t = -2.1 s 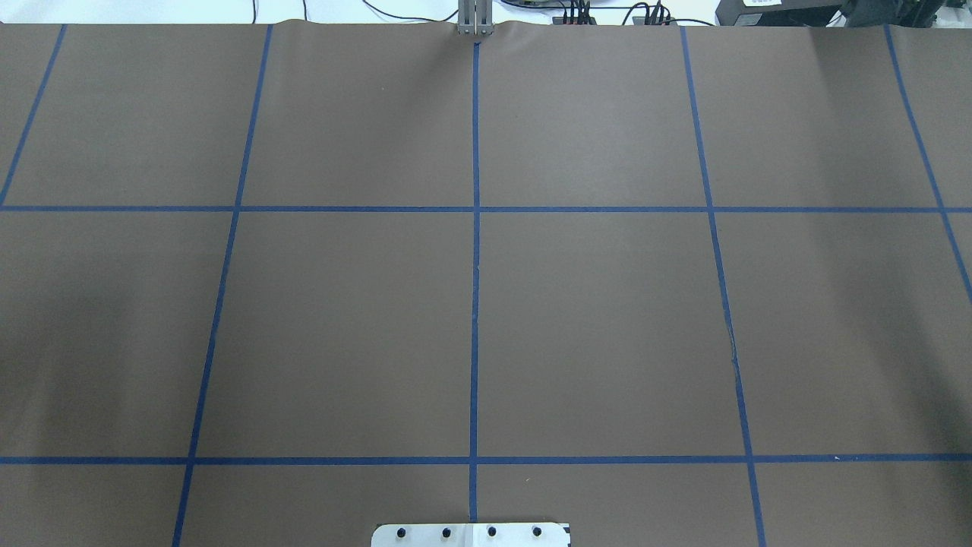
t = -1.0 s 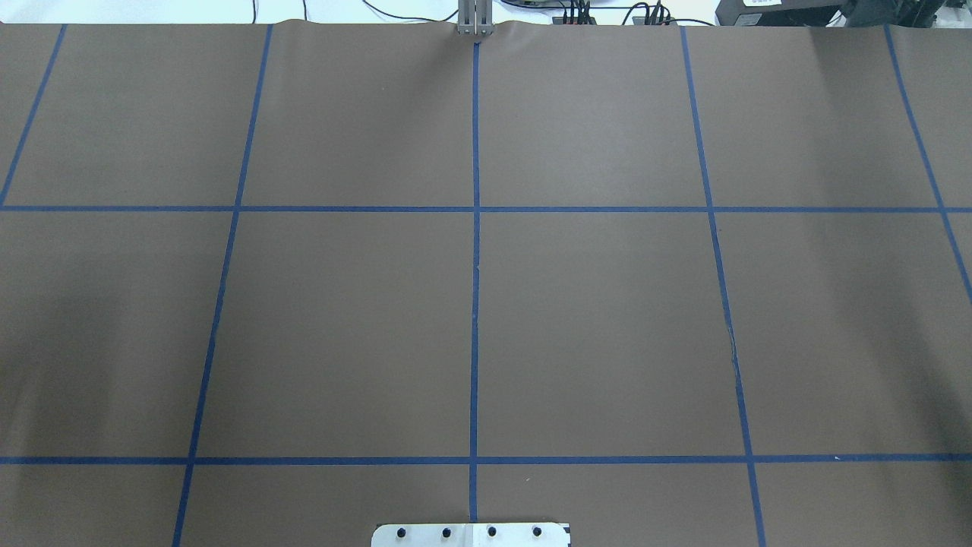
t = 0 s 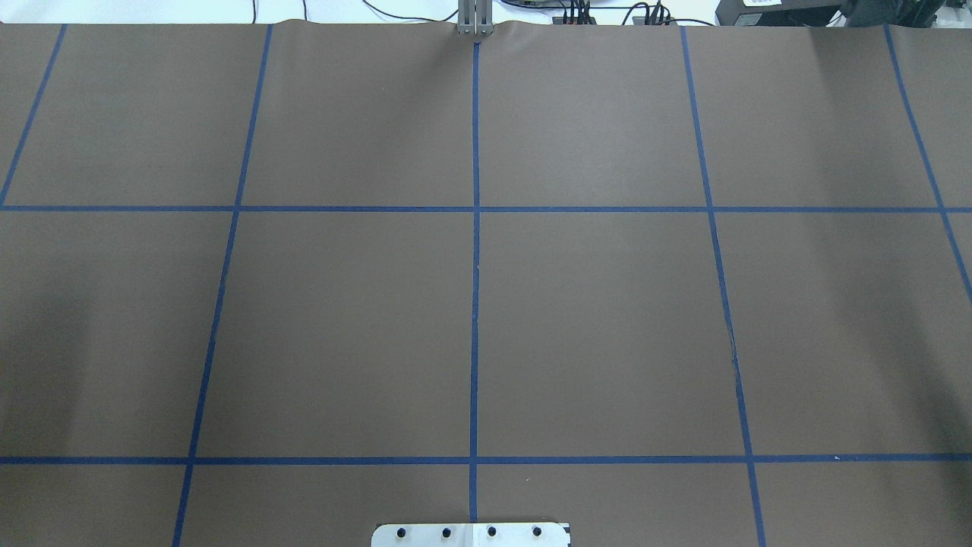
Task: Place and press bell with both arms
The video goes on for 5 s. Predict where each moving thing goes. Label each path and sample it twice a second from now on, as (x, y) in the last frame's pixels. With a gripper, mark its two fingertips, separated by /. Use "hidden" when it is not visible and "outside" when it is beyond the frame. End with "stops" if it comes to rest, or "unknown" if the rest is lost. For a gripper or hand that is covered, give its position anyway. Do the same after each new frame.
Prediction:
robot's left gripper: outside outside outside outside outside outside outside outside outside outside (3, 410)/(38, 424)

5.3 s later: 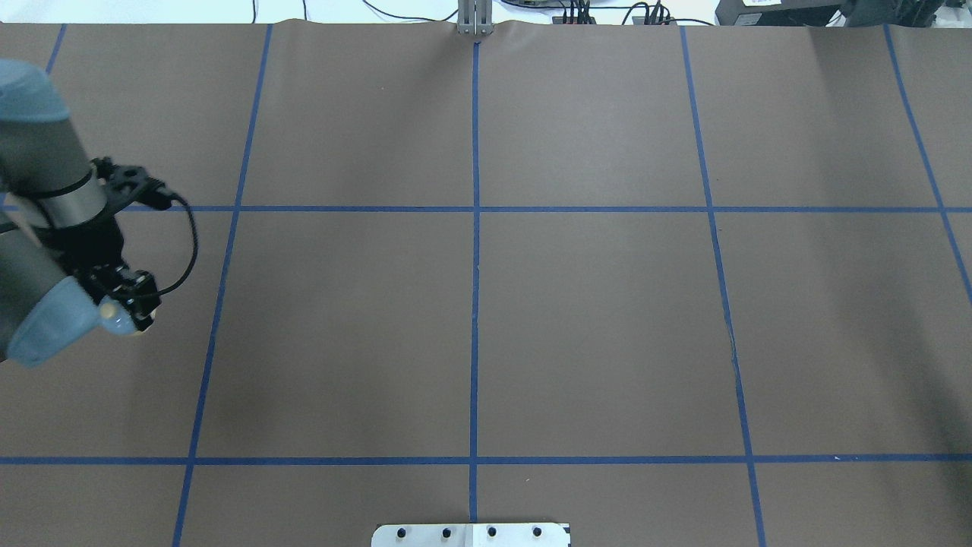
blue call bell: (125, 315) (311, 234) (430, 246) (471, 268) (479, 279) stops
robot's left gripper: (113, 306)/(150, 322) (287, 229)/(329, 236) (419, 254)/(458, 250) (458, 278)/(496, 271) (462, 288)/(501, 282) (459, 289)/(497, 283) (455, 288)/(497, 282) (441, 257)/(496, 246) (380, 213)/(438, 199) (200, 222)/(255, 217) (92, 224)/(144, 224)
robot's right gripper: outside outside outside outside outside outside outside (959, 241)/outside (803, 216)/(856, 214) (609, 256)/(658, 260) (515, 281)/(517, 281)

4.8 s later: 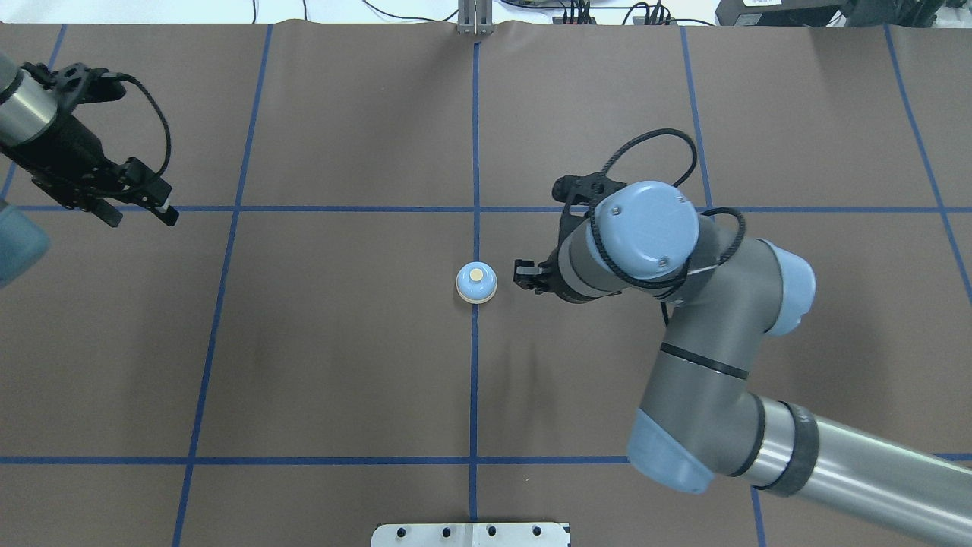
robot's left gripper: (124, 222)/(176, 222) (81, 225)/(133, 226) (79, 226)/(132, 226) (80, 226)/(133, 227) (81, 227)/(133, 228) (81, 227)/(134, 228) (50, 215)/(103, 215) outside/(3, 228) outside outside outside
robot's right gripper: (537, 278)/(569, 281) (479, 272)/(479, 272) (477, 262)/(477, 262) (480, 262)/(480, 262) (472, 260)/(472, 260) (487, 246)/(487, 246) (607, 228)/(607, 228) (755, 216)/(770, 217) (919, 218)/outside outside outside

